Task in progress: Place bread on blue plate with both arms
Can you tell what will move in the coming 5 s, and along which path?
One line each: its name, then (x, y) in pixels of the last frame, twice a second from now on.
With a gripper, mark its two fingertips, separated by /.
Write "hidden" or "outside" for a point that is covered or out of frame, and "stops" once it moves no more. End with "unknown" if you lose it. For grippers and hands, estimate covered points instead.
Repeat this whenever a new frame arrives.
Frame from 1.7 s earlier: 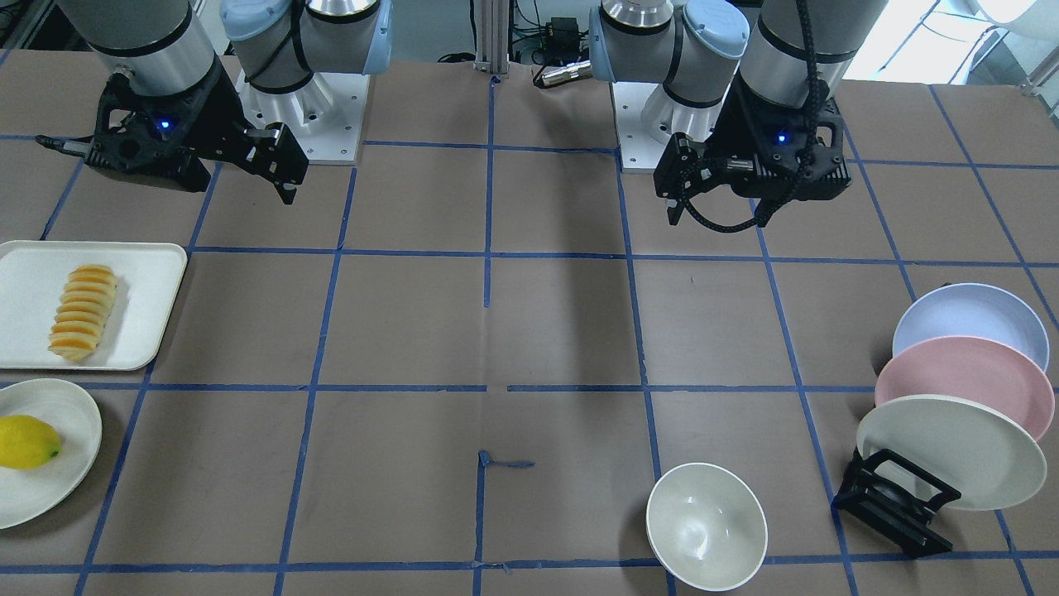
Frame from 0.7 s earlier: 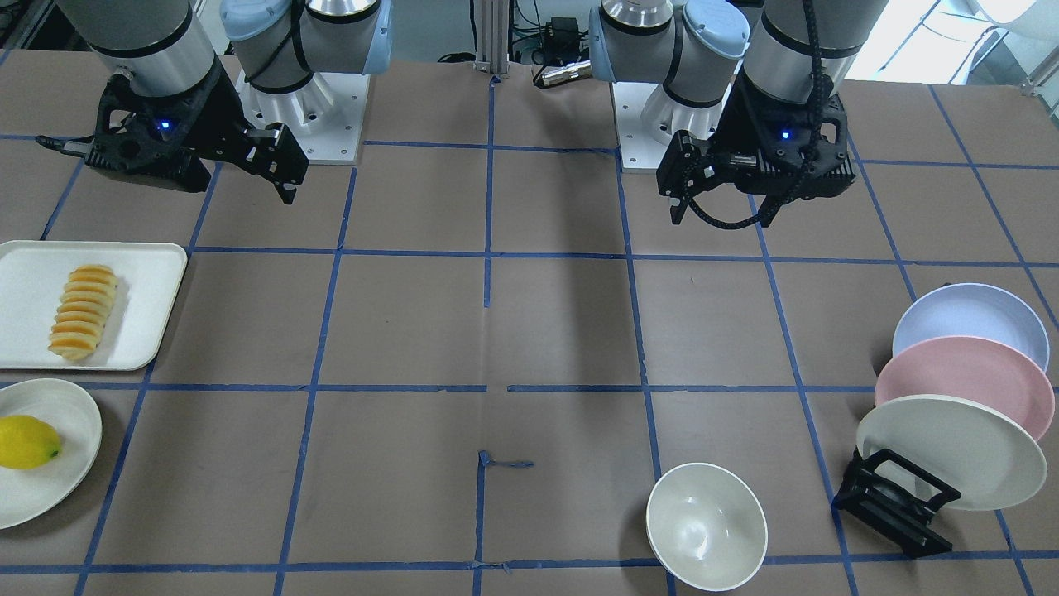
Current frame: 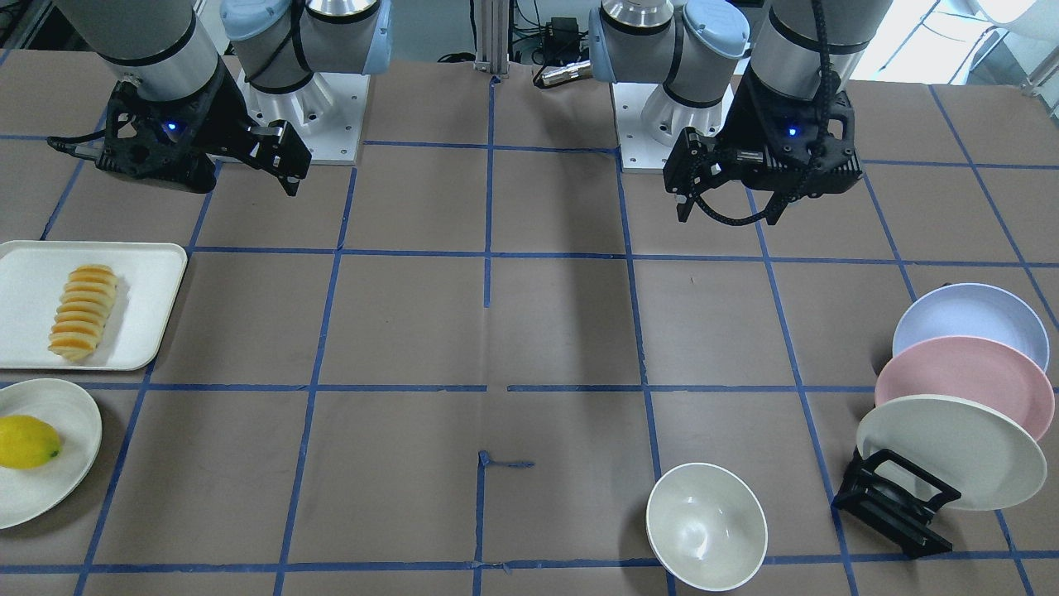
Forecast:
robot's left gripper: (763, 220)/(684, 217) (766, 220)/(686, 217) (792, 219)/(713, 219) (855, 224)/(782, 233) (959, 217)/(899, 236) (1043, 222)/(1000, 253) (1056, 239)/(1030, 278) outside/(1048, 299) (1055, 275)/(1036, 312) (1042, 285)/(1025, 317) (1031, 295)/(1021, 312)
robot's right gripper: (292, 189)/(216, 176) (289, 191)/(213, 178) (275, 195)/(198, 181) (179, 213)/(107, 192) (103, 239)/(31, 224) (81, 258)/(12, 249) (90, 275)/(25, 271) (100, 294)/(39, 295) (112, 302)/(55, 304) (117, 304)/(62, 307) (90, 302)/(72, 303)

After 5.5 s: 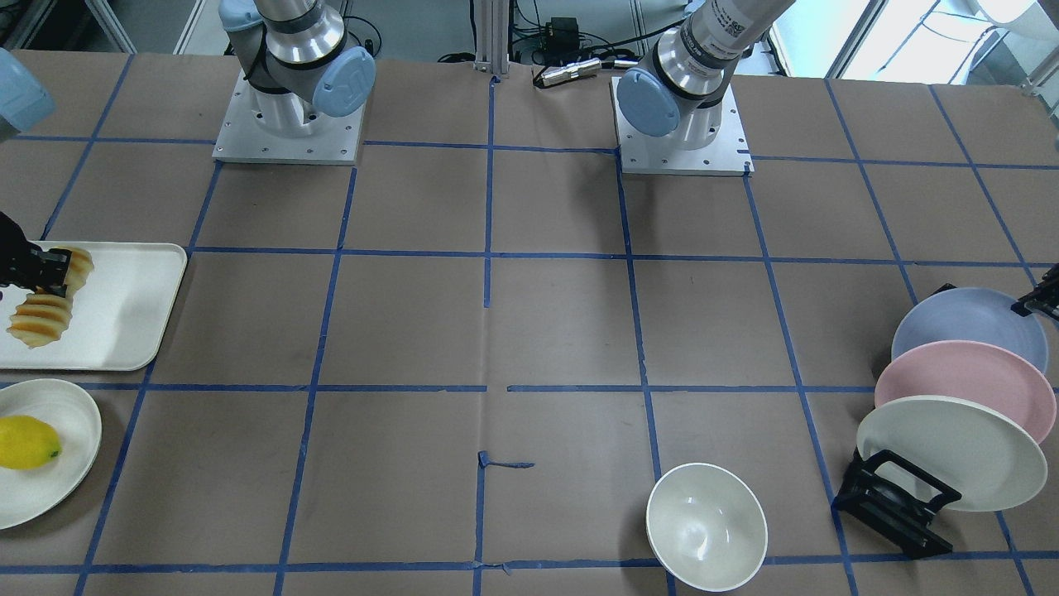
ridged golden bread loaf: (50, 298) (59, 290) (97, 287) (151, 288) (198, 289) (245, 290) (290, 296) (334, 302) (378, 333) (421, 368) (459, 386)
blue plate: (970, 339) (984, 314) (967, 276) (931, 230) (825, 298) (717, 366) (613, 378) (509, 390) (487, 391) (480, 389) (475, 387)
robot's left gripper: (1019, 310)/(1019, 310) (1029, 288)/(1029, 288) (1035, 204)/(1035, 204) (977, 180)/(977, 180) (889, 222)/(889, 222) (757, 301)/(757, 301) (633, 324)/(633, 324) (551, 342)/(551, 342) (522, 338)/(522, 338) (583, 336)/(558, 361) (655, 287)/(603, 318)
robot's right gripper: (62, 292)/(53, 292) (67, 281)/(59, 281) (93, 276)/(84, 277) (161, 279)/(153, 279) (208, 279)/(199, 278) (258, 277)/(250, 277) (303, 276)/(295, 275) (344, 282)/(336, 281) (393, 299)/(385, 299) (424, 341)/(416, 341) (478, 371)/(471, 372)

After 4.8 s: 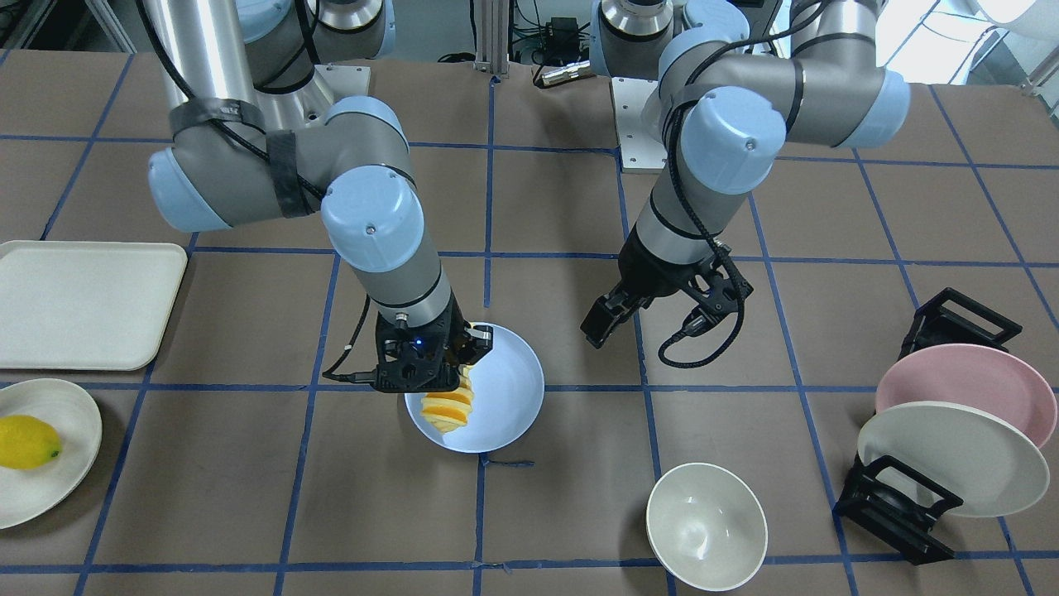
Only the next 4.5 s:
ridged golden bread loaf: (448, 391) (478, 379) (483, 373) (486, 368) stops
robot's left gripper: (639, 305)/(595, 340) (660, 273)/(594, 286) (680, 278)/(605, 266) (697, 259)/(619, 245) (711, 245)/(633, 235) (714, 241)/(637, 237) (716, 246)/(638, 244) (723, 240)/(644, 238) stops
robot's right gripper: (457, 367)/(450, 367) (488, 367)/(481, 367) (489, 356)/(476, 356) (507, 352)/(454, 352) (486, 347)/(425, 346) (382, 299)/(313, 293) (284, 244)/(199, 233) (289, 216)/(206, 209) stops

